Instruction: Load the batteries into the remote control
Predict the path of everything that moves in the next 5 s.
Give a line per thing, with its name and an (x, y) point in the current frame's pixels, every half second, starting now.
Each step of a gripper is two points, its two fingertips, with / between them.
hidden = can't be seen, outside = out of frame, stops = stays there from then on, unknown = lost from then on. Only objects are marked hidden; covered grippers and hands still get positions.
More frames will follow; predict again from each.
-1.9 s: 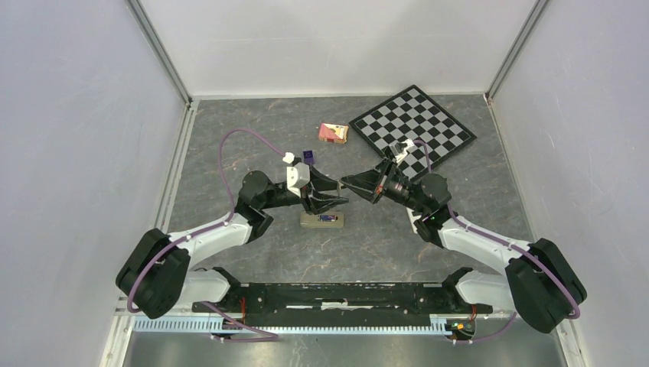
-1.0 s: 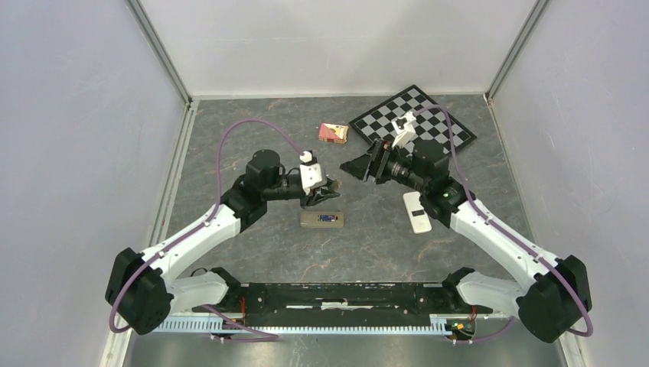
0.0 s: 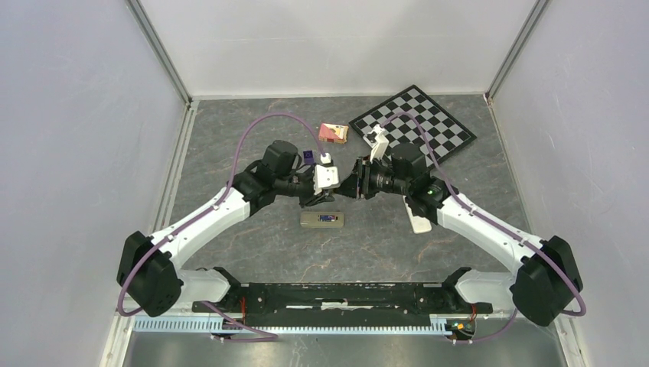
beige battery cover: (337, 189) (340, 204) (339, 212) (334, 215) (328, 216) stops
robot's left gripper: (334, 191)/(334, 199) (330, 180)/(334, 209) (296, 184)/(318, 193) (287, 216)/(301, 210) (289, 225)/(302, 218) (291, 224)/(302, 219) (294, 224)/(303, 220) (296, 224)/(304, 219) (294, 223)/(303, 219) (291, 222)/(301, 217) (289, 220)/(299, 215)
robot's right gripper: (335, 189)/(340, 187) (337, 195)/(337, 195) (345, 209)/(345, 209) (337, 216)/(337, 216) (332, 215)/(332, 215) (330, 214)/(330, 214) (329, 214)/(329, 214) (329, 217)/(333, 218) (326, 213)/(334, 216) (332, 214)/(340, 215) (338, 213)/(340, 213)

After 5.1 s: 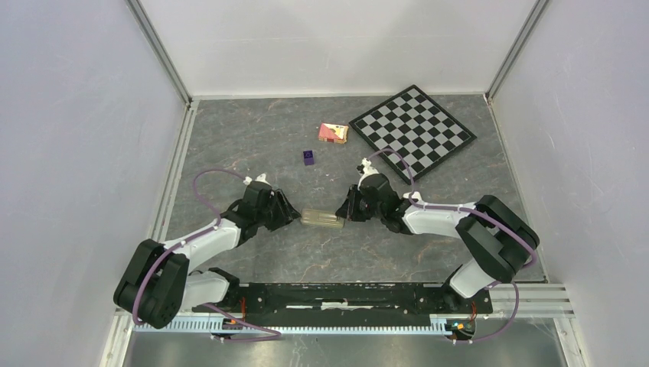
robot's right gripper: (338, 212)/(339, 212) (334, 213)/(335, 213) (328, 214)/(329, 214) (329, 202)/(336, 201) (337, 213)/(343, 211) (334, 216)/(335, 216) (331, 220)/(333, 220) (337, 206)/(347, 205) (335, 214)/(340, 214) stops

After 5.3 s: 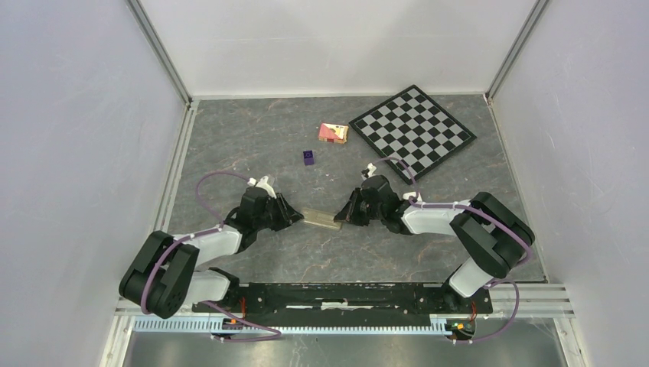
robot's left gripper: (299, 218)/(303, 216) (299, 218)/(302, 216) (298, 218)/(302, 216) (298, 219)/(302, 217) (298, 219)/(303, 217) (297, 219)/(303, 217) (297, 219)/(302, 217) (295, 219)/(301, 217) (294, 219)/(300, 217) (279, 204)/(299, 196) (243, 185)/(268, 178)
robot's right gripper: (335, 218)/(335, 218) (334, 218)/(334, 218) (334, 220)/(334, 220) (333, 221)/(335, 222) (332, 214)/(334, 215) (333, 216)/(334, 216) (333, 218)/(336, 218) (334, 213)/(334, 214) (330, 217)/(330, 217) (330, 203)/(342, 199) (399, 180)/(431, 178)

